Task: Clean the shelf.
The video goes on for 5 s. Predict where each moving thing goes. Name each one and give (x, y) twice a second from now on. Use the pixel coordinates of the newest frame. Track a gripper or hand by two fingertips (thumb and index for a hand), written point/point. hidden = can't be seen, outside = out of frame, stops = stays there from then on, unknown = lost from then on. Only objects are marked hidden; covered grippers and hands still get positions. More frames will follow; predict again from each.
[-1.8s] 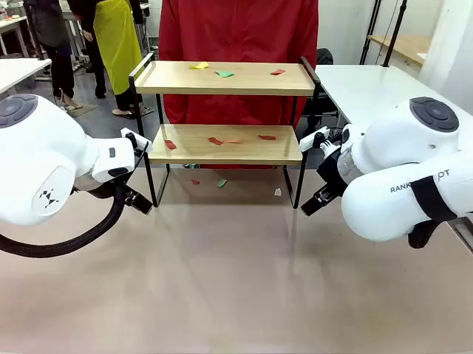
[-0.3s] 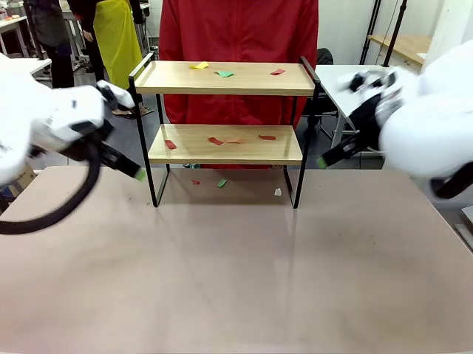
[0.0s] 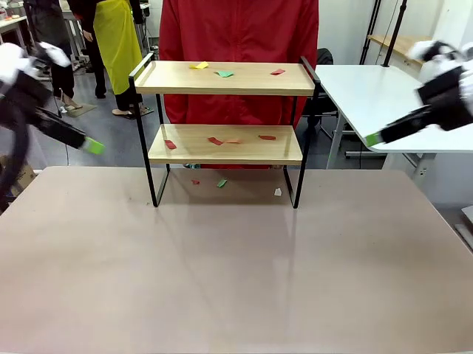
turquoise microfiber duster: (190, 161) (190, 161) (190, 161) (190, 161) (190, 161) (190, 161) (190, 161) hidden (167, 63) (151, 80) (128, 104)
human hand: outside outside outside outside outside outside outside outside (161, 49)/(154, 63) (144, 68)/(137, 80) (122, 94)/(114, 102)
robot's left gripper: (103, 153)/(86, 139) (48, 143)/(48, 128) (51, 145)/(51, 130) (45, 125)/(43, 112) (44, 140)/(46, 120) (40, 145)/(43, 124) stops
robot's right gripper: (386, 130)/(364, 141) (438, 130)/(431, 140) (435, 129)/(428, 138) (437, 112)/(430, 120) (427, 118)/(423, 132) stops

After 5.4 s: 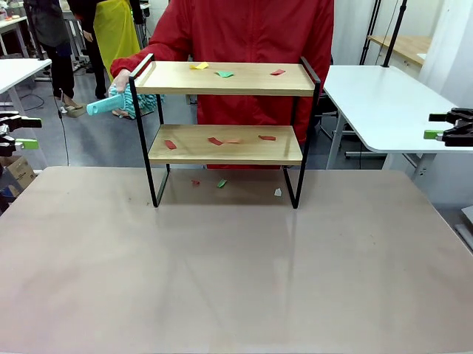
turquoise microfiber duster: (127, 102) (124, 94) (124, 95) (123, 95) (122, 95) (121, 95) stops
human hand: (120, 92)/(112, 102) (121, 85)/(118, 105) (119, 88)/(116, 108) (118, 89)/(116, 109) (117, 89)/(116, 109) (116, 89)/(117, 110) (114, 90)/(116, 110) stops
robot's left gripper: (38, 145)/(42, 124) (38, 143)/(42, 123) (58, 89)/(45, 72) (114, 76)/(87, 61) (113, 77)/(84, 63) (108, 62)/(77, 49) (96, 38)/(56, 31) (87, 67)/(45, 59) (82, 99)/(44, 94) (100, 102)/(64, 98) (110, 113)/(76, 109)

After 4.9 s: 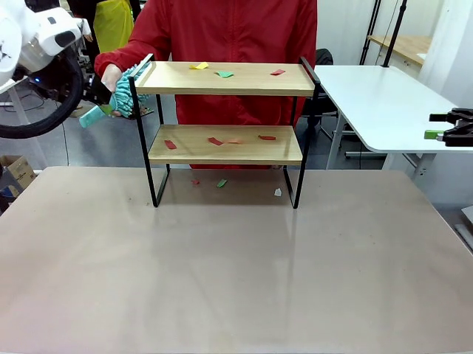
turquoise microfiber duster: (118, 97) (118, 97) (118, 97) (117, 96) (114, 93) (113, 94) (113, 94) (108, 100) (81, 126) (54, 153) (39, 186)
robot's left gripper: (107, 111)/(73, 107) (113, 115)/(79, 110) (96, 115)/(96, 115) (97, 118)/(94, 118) (95, 117)/(90, 116) (95, 118)/(90, 117) (95, 118)/(90, 118) (93, 119)/(89, 118) (32, 107)/(26, 105) outside outside

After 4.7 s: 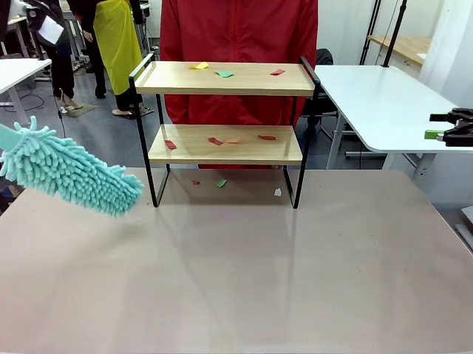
turquoise microfiber duster: (43, 164) (37, 201) (36, 210) (35, 216) (35, 216) (35, 216) (44, 216) (89, 215) (134, 215) (175, 219) (187, 228)
robot's left gripper: outside outside outside outside outside outside outside outside (11, 197)/(15, 193) (99, 230)/(99, 227) (120, 245)/(118, 243)

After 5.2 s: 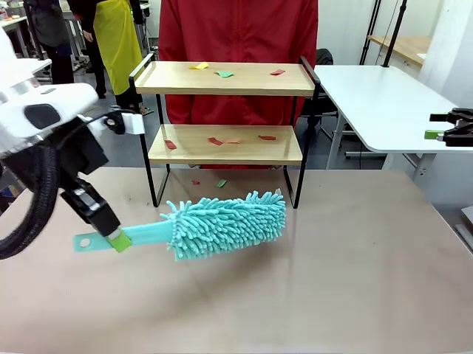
turquoise microfiber duster: (188, 229) (225, 235) (234, 229) (242, 226) (248, 224) (256, 221) (264, 218) (272, 215) (273, 204) (272, 198) (274, 202)
robot's left gripper: (123, 246)/(120, 243) (177, 261)/(172, 259) (204, 265)/(198, 263) (237, 265)/(230, 265) (240, 269)/(233, 268) (265, 268)/(258, 268) (281, 257)/(275, 257) (290, 250)/(284, 251) (294, 239)/(288, 240) (294, 240)/(289, 241) (296, 247)/(291, 248)

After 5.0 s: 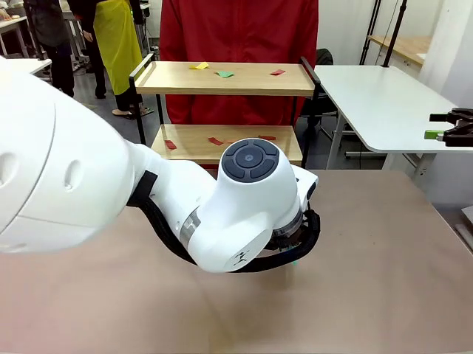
turquoise microfiber duster: (274, 202) (273, 201) (264, 199) (244, 198) (222, 196) (205, 193) (185, 193) (166, 190) (162, 191) (168, 189) (179, 187)
robot's left gripper: (296, 247)/(291, 248) (294, 249)/(289, 250) (277, 243)/(272, 244) (255, 241)/(250, 242) (227, 238)/(223, 239) (209, 233)/(204, 234) (186, 234)/(181, 234) (157, 226)/(152, 227) (154, 226)/(149, 227) (164, 221)/(159, 221) (168, 212)/(163, 212)

